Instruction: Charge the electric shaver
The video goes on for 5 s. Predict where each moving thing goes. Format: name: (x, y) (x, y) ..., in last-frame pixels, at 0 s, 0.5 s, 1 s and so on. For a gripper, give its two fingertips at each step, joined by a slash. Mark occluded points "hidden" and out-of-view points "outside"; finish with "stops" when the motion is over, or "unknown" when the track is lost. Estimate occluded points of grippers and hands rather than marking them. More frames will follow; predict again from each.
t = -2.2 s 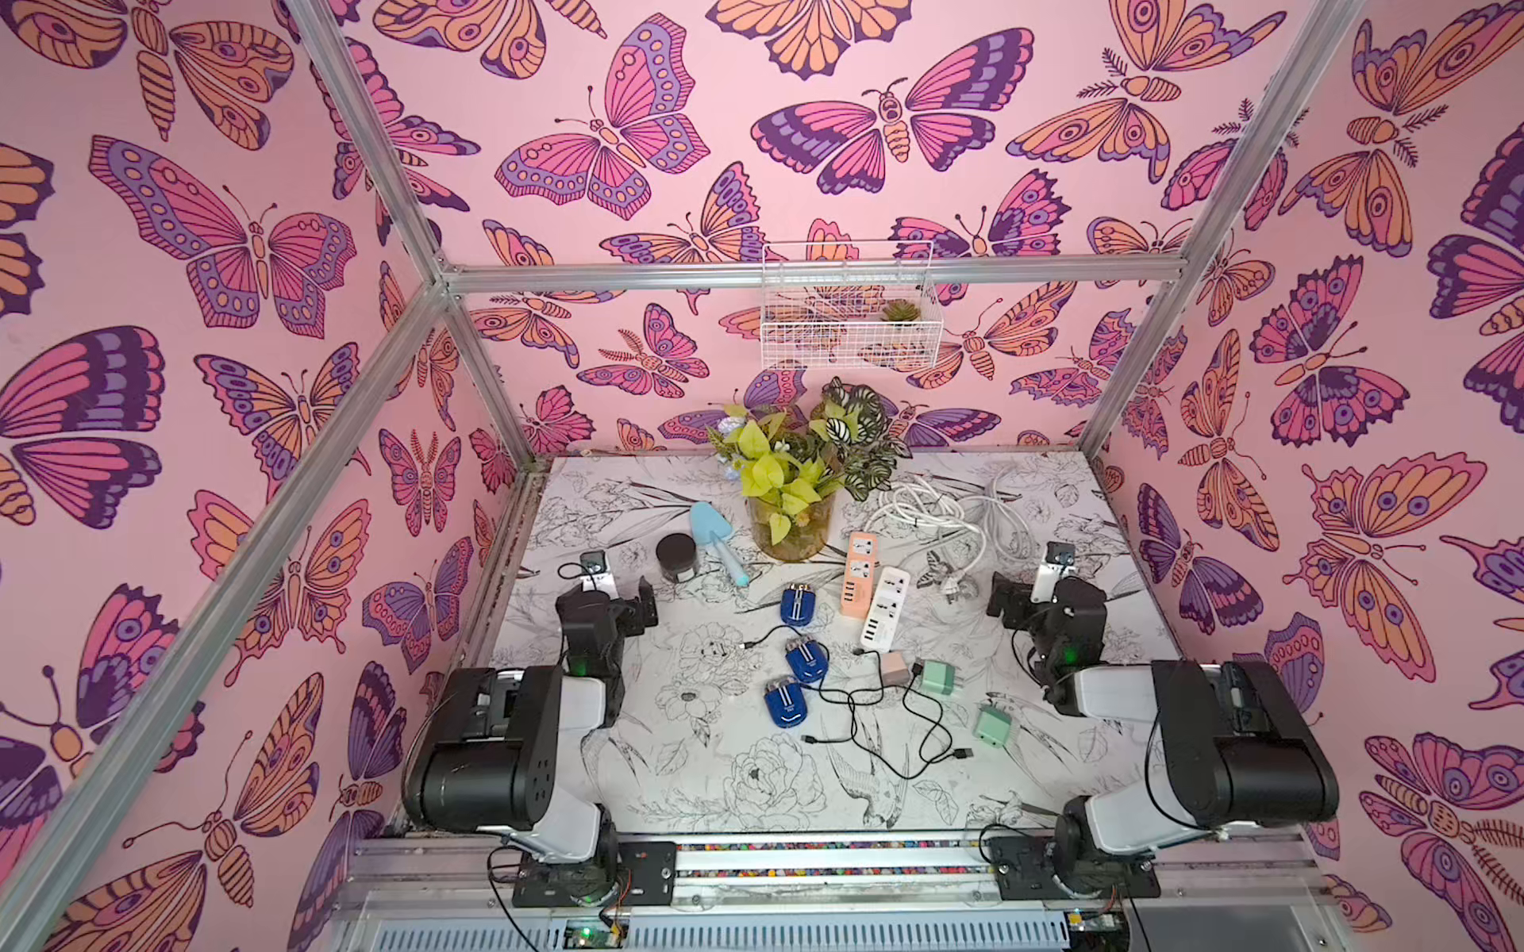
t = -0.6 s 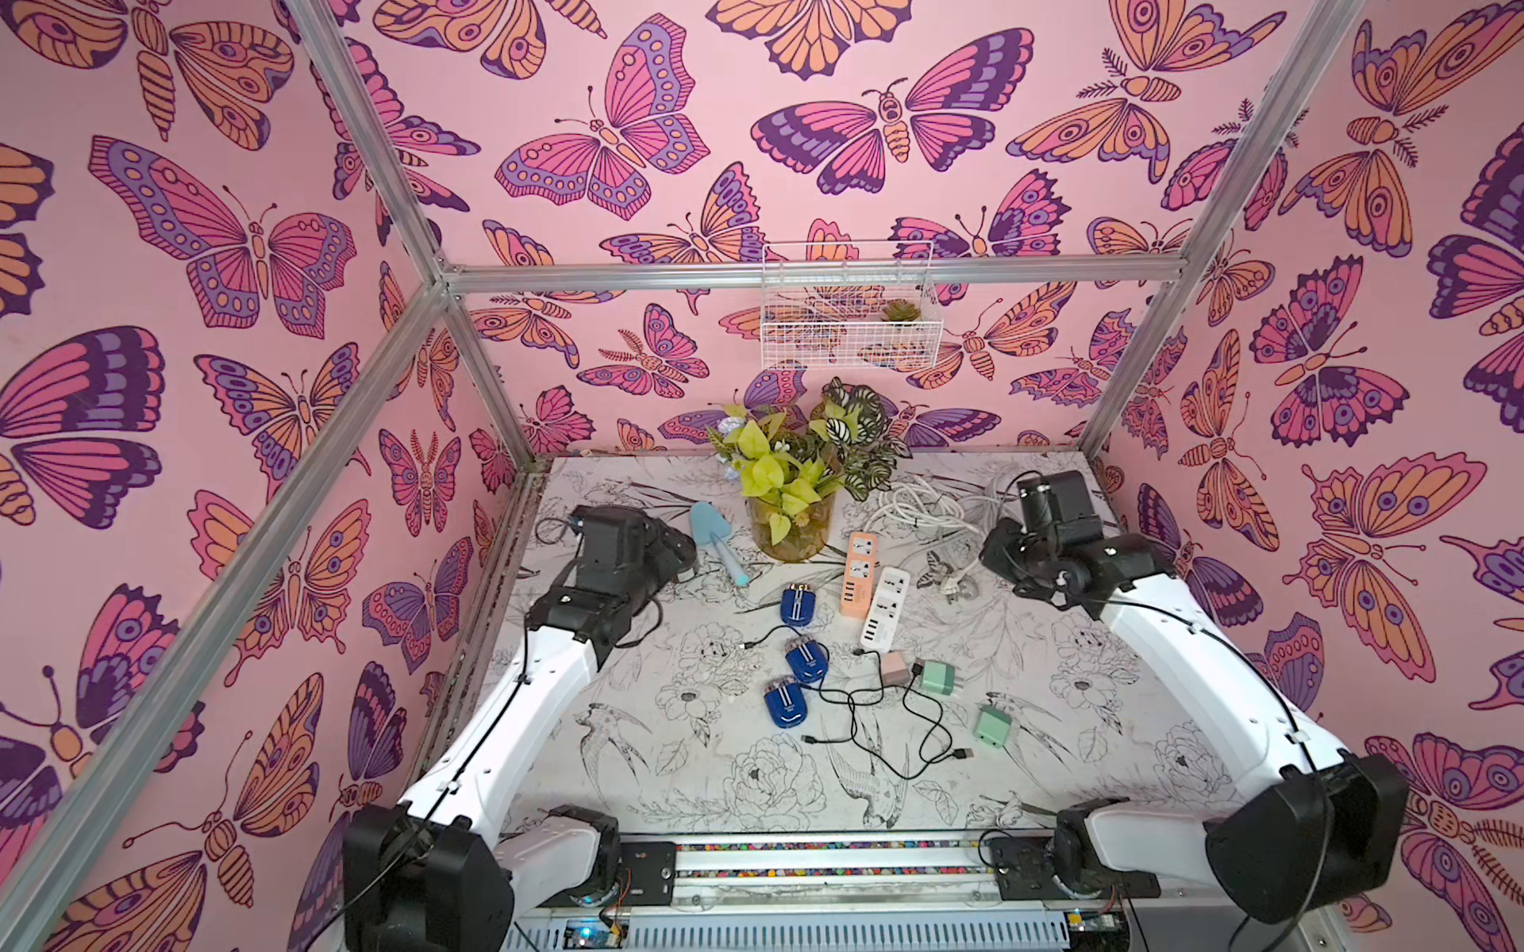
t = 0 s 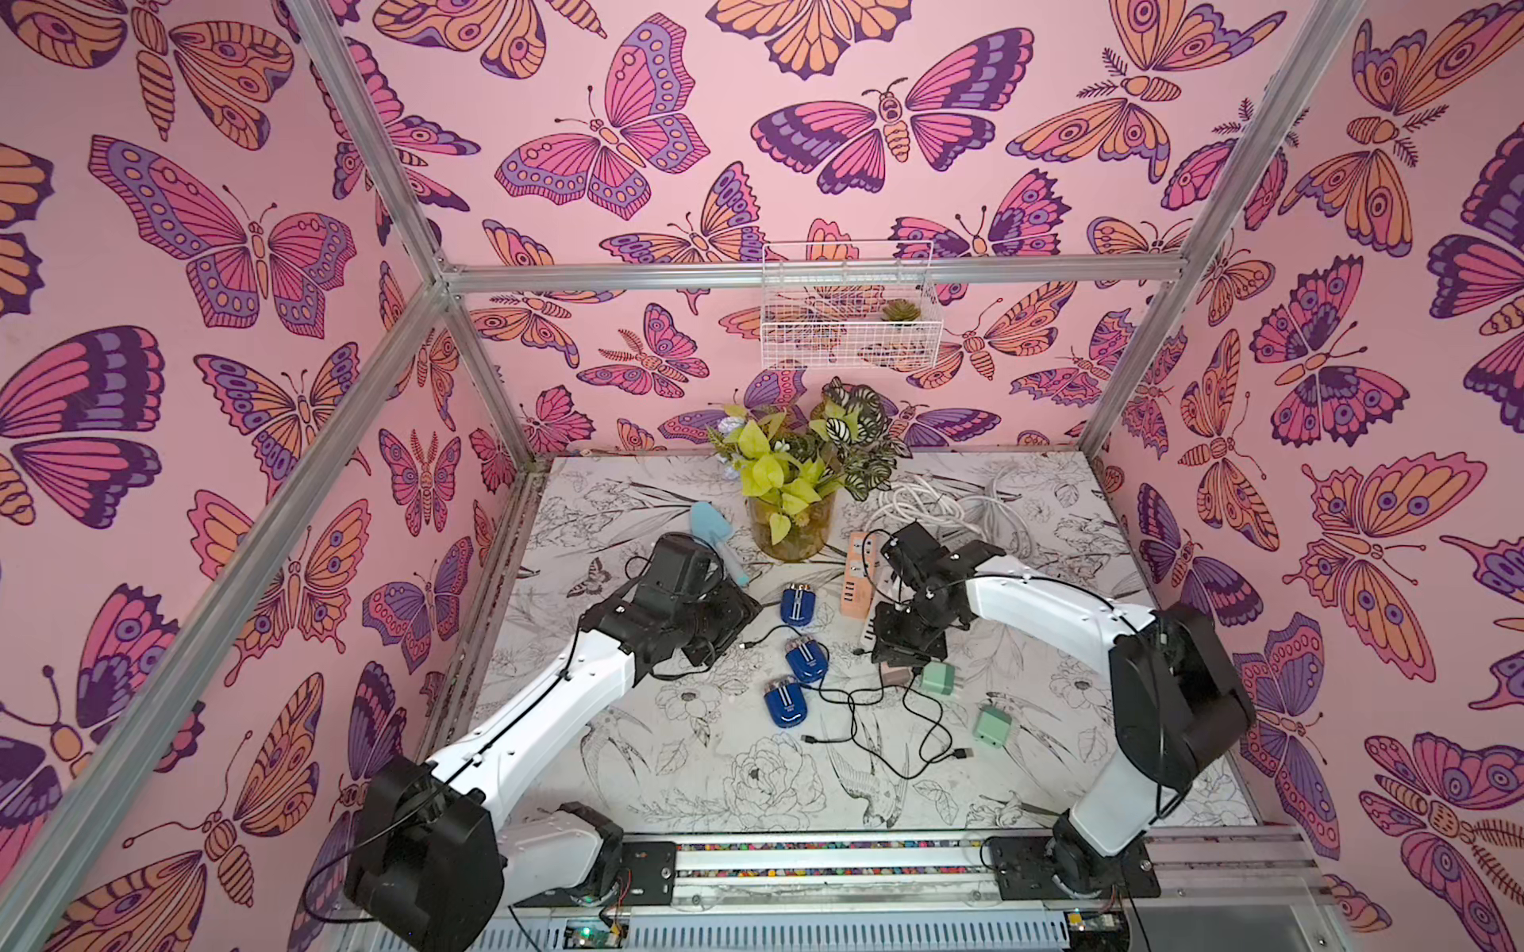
short black charging cable: (791, 631) (791, 631) (802, 627) (812, 623) (818, 621) (820, 621) (822, 621) (826, 623) (830, 626) (834, 626) (847, 628)
robot's left gripper: (735, 634)/(760, 607) (746, 638)/(767, 614) (762, 618)/(781, 596) (802, 573)/(811, 549) (837, 554)/(845, 533) (849, 549)/(855, 533) (858, 543)/(858, 542) (875, 558)/(876, 557) (884, 582)/(884, 581) stops
robot's right gripper: (871, 659)/(887, 664) (867, 646)/(868, 647) (881, 587)/(882, 587) (871, 553)/(872, 554) (861, 551)/(861, 552) (858, 555)/(859, 556) (856, 557)/(857, 558) (919, 493)/(927, 514) (904, 537)/(907, 555) (885, 551)/(887, 562) (887, 555)/(887, 556)

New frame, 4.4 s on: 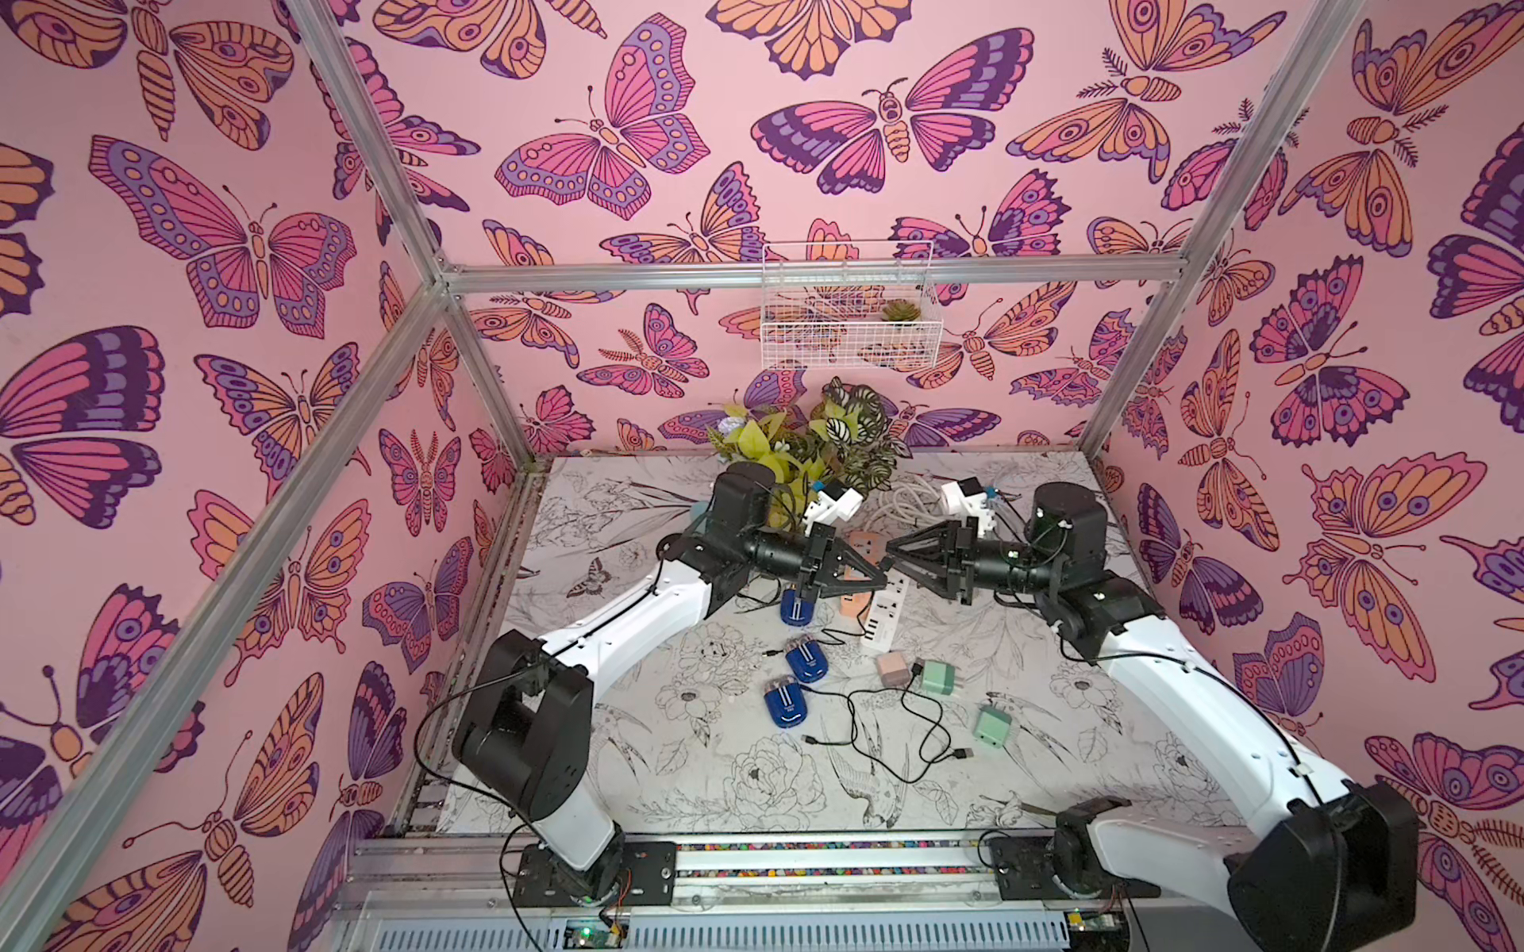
short black charging cable: (831, 626) (844, 627) (851, 626) (834, 616) (835, 613) (831, 609) (830, 608) (815, 620) (792, 631) stops
robot's left gripper: (885, 585)/(885, 584) (885, 585)/(885, 584) (845, 523)/(859, 498) (870, 542)/(877, 515) (875, 540)/(880, 524) (872, 529)/(873, 525) (870, 529)/(871, 526) (817, 579)/(818, 576) (788, 597)/(789, 595) stops
robot's right gripper: (889, 546)/(890, 559) (886, 556)/(887, 557) (899, 537)/(900, 540) (885, 526)/(885, 529) (882, 527)/(882, 530) (877, 525)/(877, 528) (875, 525)/(875, 530) (905, 586)/(912, 603) (890, 659)/(906, 667) (863, 677)/(882, 689) (907, 643)/(925, 662)

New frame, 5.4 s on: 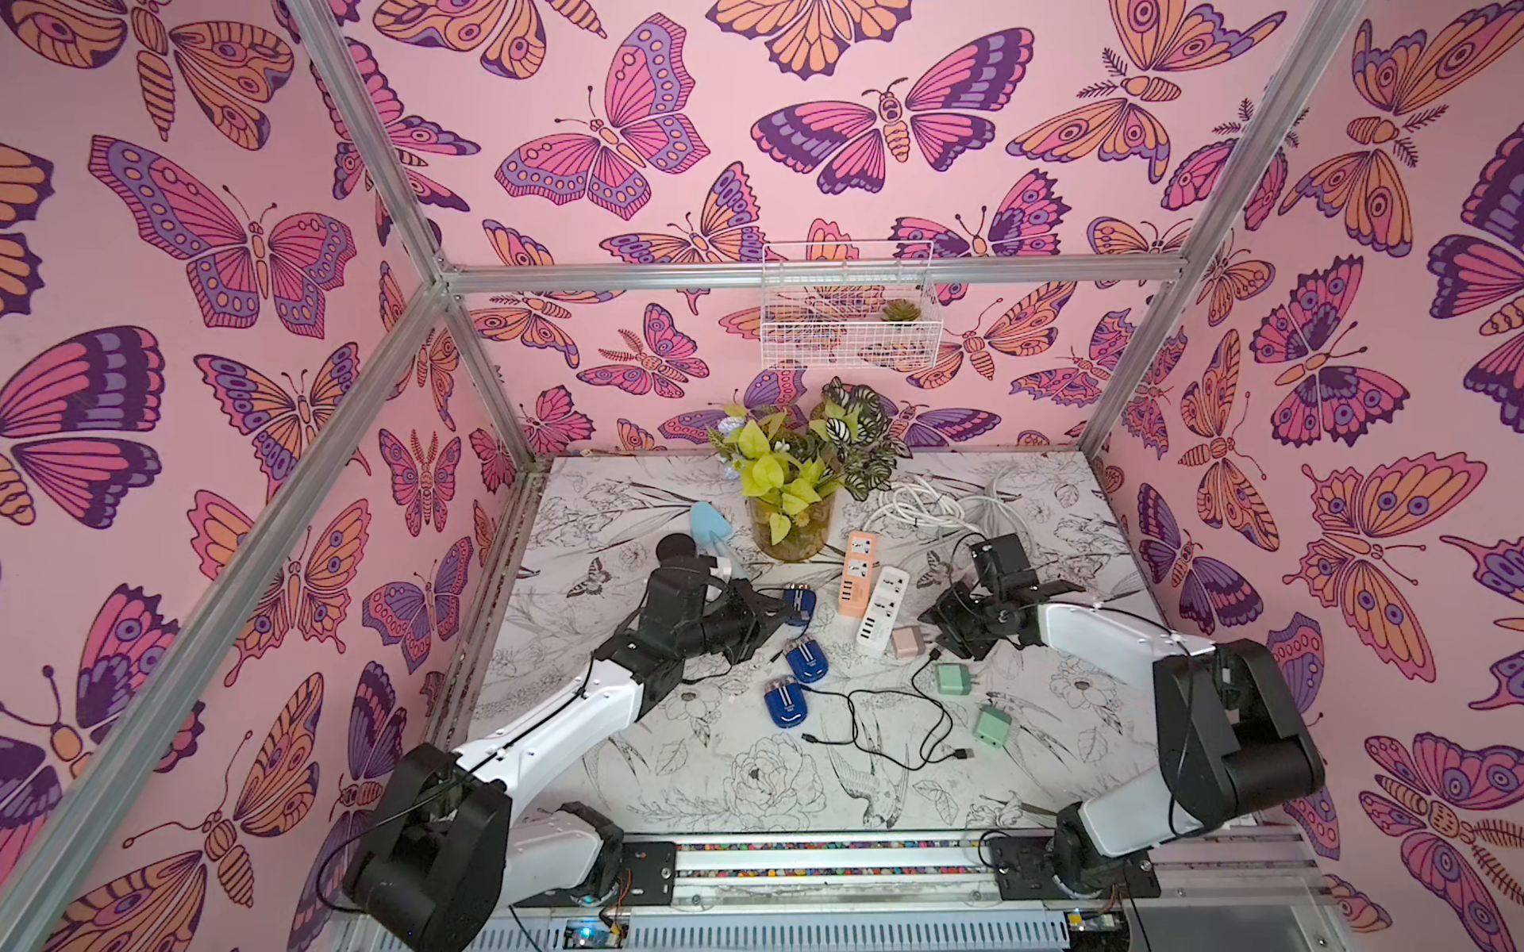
pink charger adapter: (905, 640) (905, 640) (905, 640) (905, 640) (906, 612) (851, 543) (823, 534) stops
robot's left gripper: (790, 609)/(791, 606) (796, 604)/(797, 602) (797, 600)/(798, 597) (796, 600)/(797, 597) (794, 594)/(794, 591) (784, 564)/(785, 561) (780, 535)/(780, 533) (789, 537)/(789, 534) stops
robot's right gripper: (920, 617)/(936, 638) (927, 620)/(937, 652) (914, 624)/(922, 659) (908, 629)/(914, 657) (915, 588)/(924, 614) (850, 519)/(846, 540) (830, 519)/(824, 540) stops

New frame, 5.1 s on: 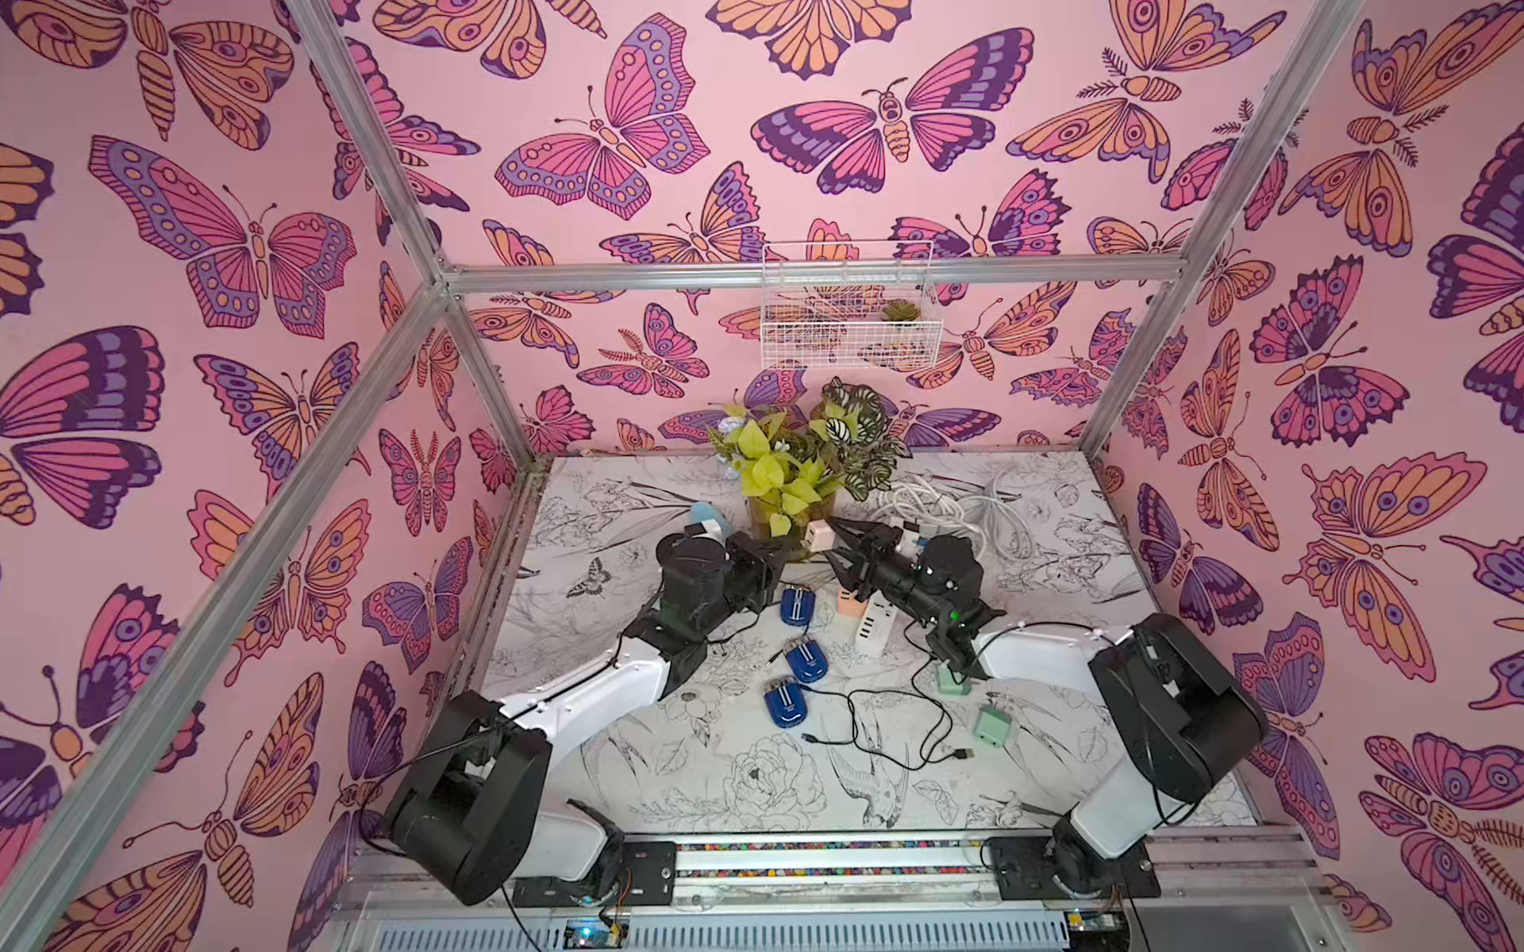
pink charger adapter: (819, 535) (817, 537) (821, 536) (827, 535) (839, 536) (869, 548) (866, 551) (860, 543) (862, 547) (860, 550) hidden
short black charging cable: (795, 609) (795, 609) (798, 609) (800, 609) (807, 609) (824, 610) (825, 613) (833, 621) stops
robot's left gripper: (790, 542)/(791, 540) (790, 544)/(791, 541) (793, 537)/(794, 535) (806, 538)/(807, 536) (807, 579)/(823, 543) (791, 549)/(822, 542) (834, 543)/(861, 547) (849, 549)/(867, 551) (858, 551)/(869, 553) (850, 550)/(865, 549) (858, 565)/(872, 566)
robot's right gripper: (825, 521)/(820, 543) (822, 523)/(817, 545) (822, 516)/(818, 539) (830, 518)/(827, 540) (850, 516)/(848, 540) (868, 535)/(868, 562) (863, 538)/(860, 566) (862, 529)/(858, 557) (868, 531)/(864, 561) (919, 545)/(938, 577) (930, 556)/(955, 580)

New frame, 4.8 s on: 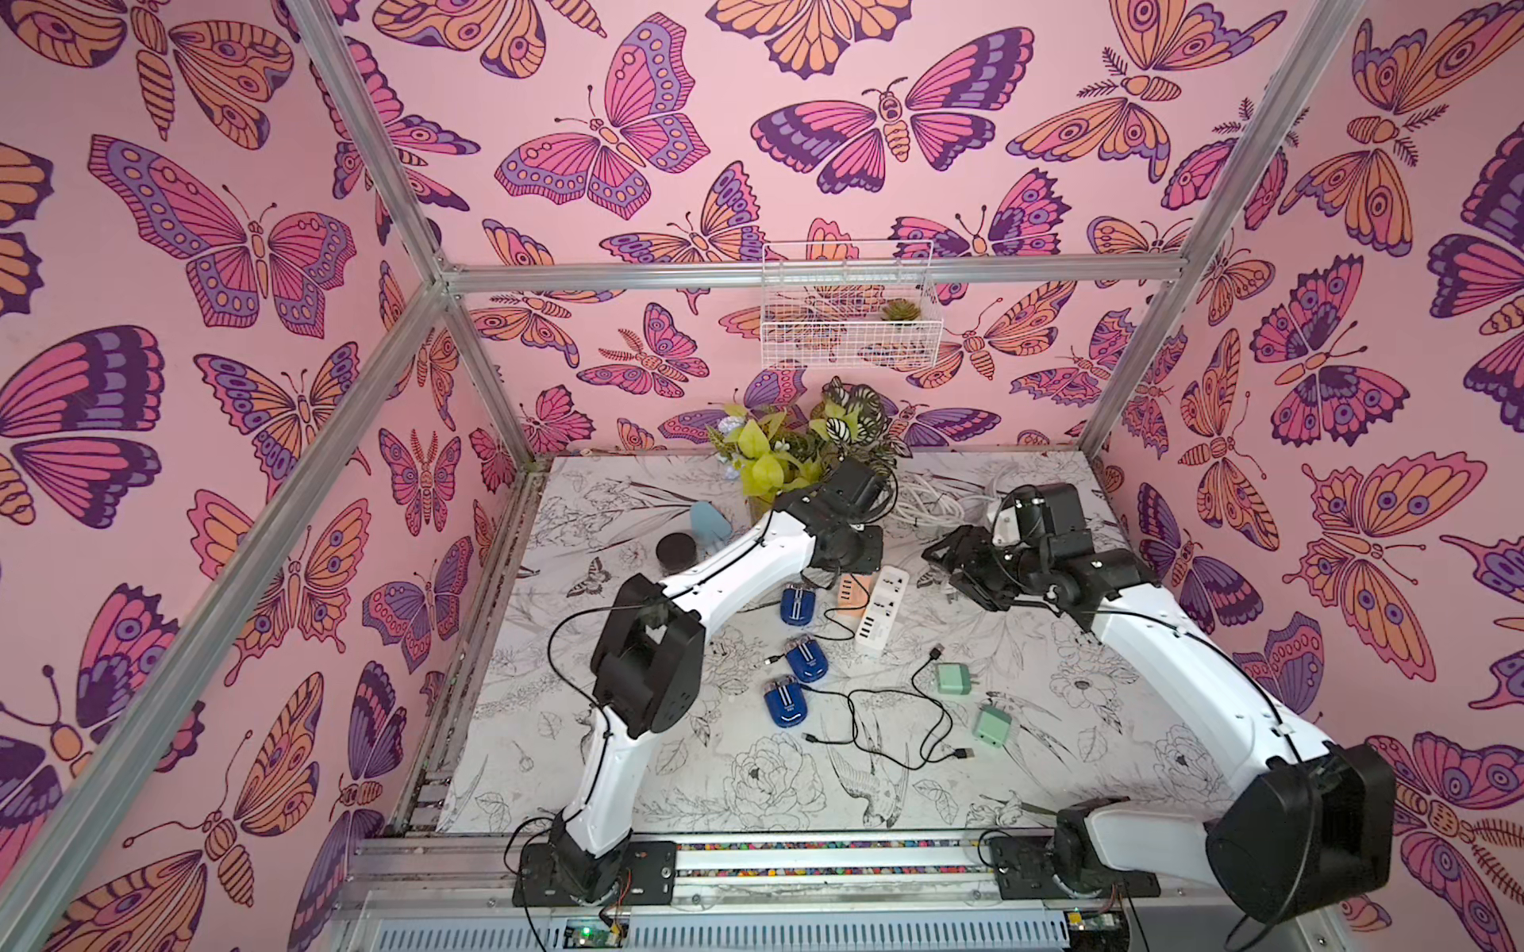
short black charging cable: (836, 624) (841, 624) (838, 624) (835, 627) (833, 628) (831, 628) (822, 628) (822, 628) (822, 628) (817, 624) (805, 623)
robot's left gripper: (858, 560)/(873, 560) (858, 563)/(872, 565) (857, 562)/(871, 564) (848, 576)/(862, 577) (841, 588)/(875, 591) (829, 570)/(873, 567) (706, 642)/(734, 625) (671, 689)/(694, 666) (675, 691)/(697, 669) (685, 681)/(707, 660) (694, 676)/(714, 654)
robot's right gripper: (924, 554)/(949, 579) (934, 562)/(960, 585) (942, 567)/(969, 590) (941, 571)/(967, 594) (940, 577)/(968, 600) (898, 598)/(929, 610) (782, 651)/(800, 648) (760, 658)/(776, 654) (796, 618)/(810, 616) (814, 642)/(831, 639) (820, 643)/(822, 643)

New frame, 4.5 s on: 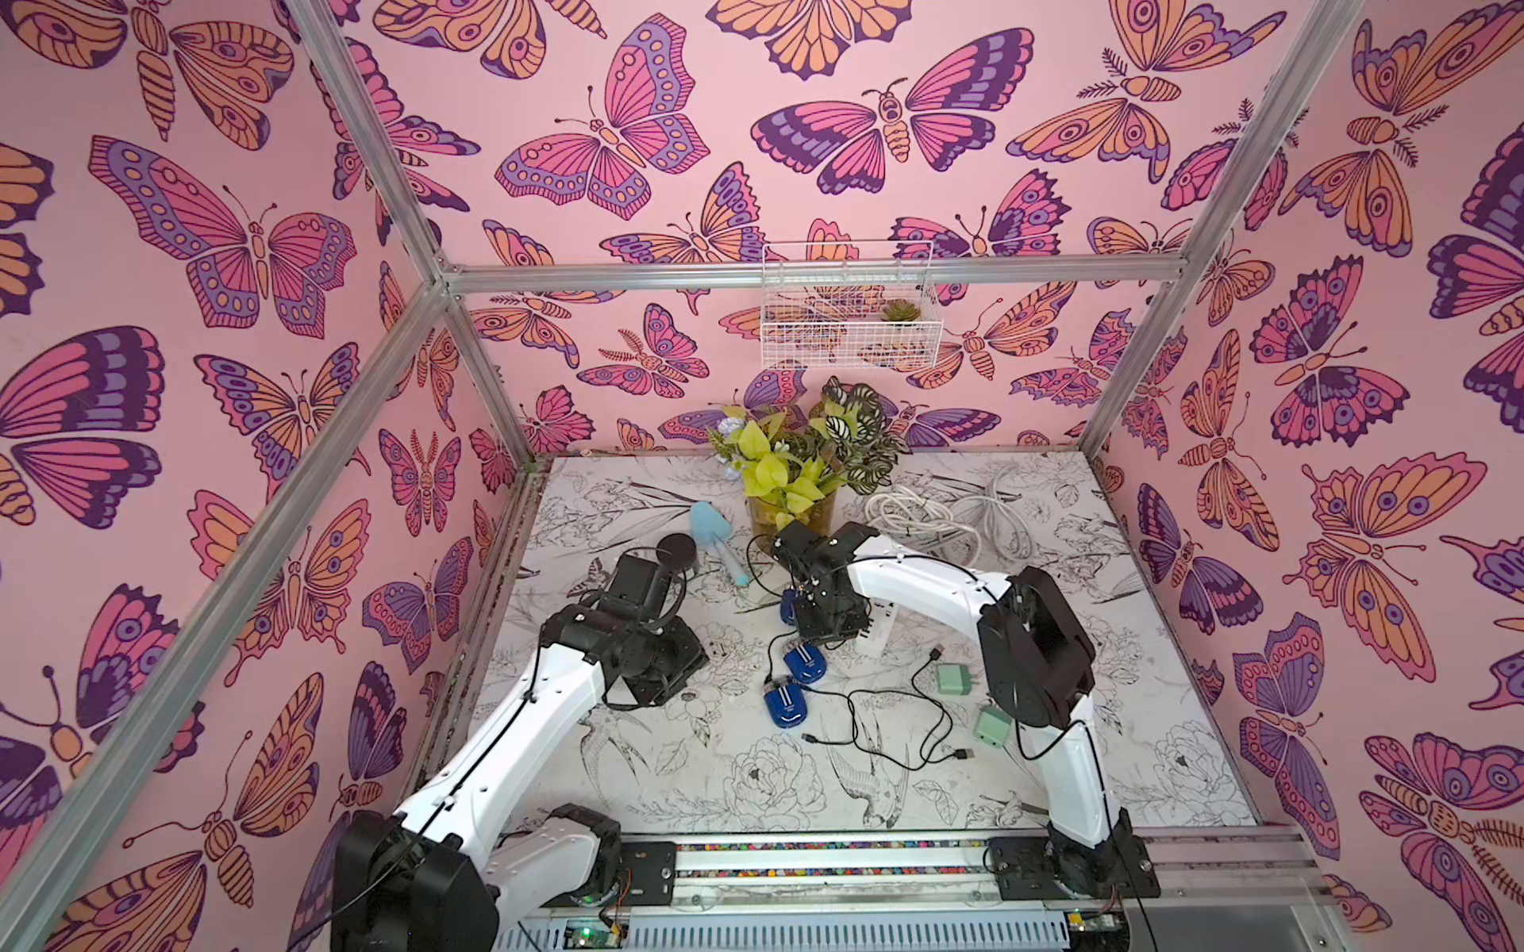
short black charging cable: (817, 624) (805, 623) (793, 622) (788, 611) (787, 602) (780, 594) stops
robot's left gripper: (685, 681)/(707, 660) (694, 676)/(714, 654) (762, 655)/(768, 600) (789, 634)/(785, 583) (792, 606)/(792, 605) (793, 570)/(793, 569) (802, 551)/(802, 550) (799, 545)/(799, 543) (791, 564)/(792, 536) (795, 582)/(798, 540) (801, 562)/(801, 547)
robot's right gripper: (814, 642)/(831, 639) (820, 643)/(822, 643) (822, 603)/(824, 603) (828, 605)/(829, 605) (842, 609)/(843, 609) (845, 585)/(864, 608) (825, 560)/(823, 600) (818, 552)/(814, 574) (835, 557)/(835, 559) stops

